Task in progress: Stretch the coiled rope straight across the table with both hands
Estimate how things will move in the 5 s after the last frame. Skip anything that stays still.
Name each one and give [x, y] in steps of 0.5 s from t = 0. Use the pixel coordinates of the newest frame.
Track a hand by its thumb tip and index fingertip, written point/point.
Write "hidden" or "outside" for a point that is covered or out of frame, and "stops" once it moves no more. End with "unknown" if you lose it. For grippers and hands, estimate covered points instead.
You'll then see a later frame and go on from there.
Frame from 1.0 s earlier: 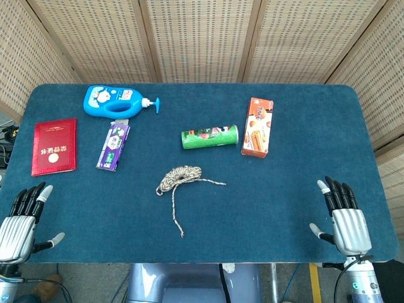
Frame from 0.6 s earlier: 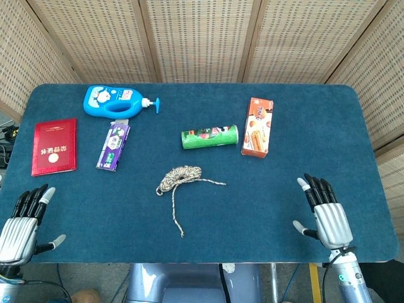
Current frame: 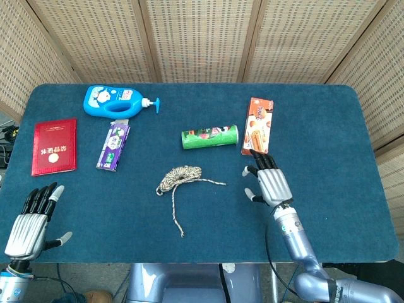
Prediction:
left robot hand: [71, 233]/[63, 186] [71, 232]/[62, 185] [71, 231]/[62, 184] [70, 230]/[61, 183] [70, 230]/[62, 183] [76, 230]/[70, 184] [117, 222]/[136, 184] [164, 221]/[179, 207] [169, 225]/[183, 213] [172, 222]/[184, 211] [173, 221]/[181, 214]
right robot hand: [246, 189]/[244, 174] [226, 187]/[224, 176] [222, 187]/[221, 177] [219, 187]/[218, 179] [219, 184]/[218, 181] [219, 184]/[218, 181] [219, 184]/[218, 181] [218, 183]/[217, 180] [221, 182]/[220, 179] [223, 181]/[223, 178] [225, 181]/[224, 177]

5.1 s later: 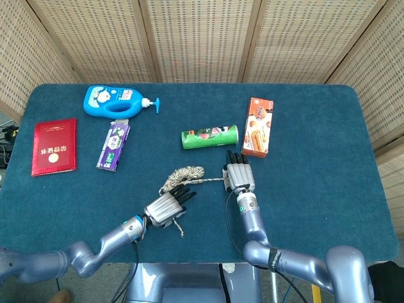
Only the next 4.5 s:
left robot hand: [174, 220]/[181, 214] [174, 220]/[178, 216] [174, 219]/[177, 216] [175, 218]/[178, 215] [176, 217]/[179, 214] [158, 208]/[162, 204] [112, 187]/[114, 183] [92, 182]/[94, 179] [93, 183]/[95, 179] [77, 190]/[80, 145]
right robot hand: [225, 181]/[224, 177] [225, 181]/[225, 177] [226, 181]/[225, 177] [226, 180]/[226, 177] [227, 179]/[226, 176] [230, 175]/[230, 172] [251, 165]/[250, 162] [273, 163]/[273, 160] [271, 167]/[271, 156] [272, 174]/[275, 133]

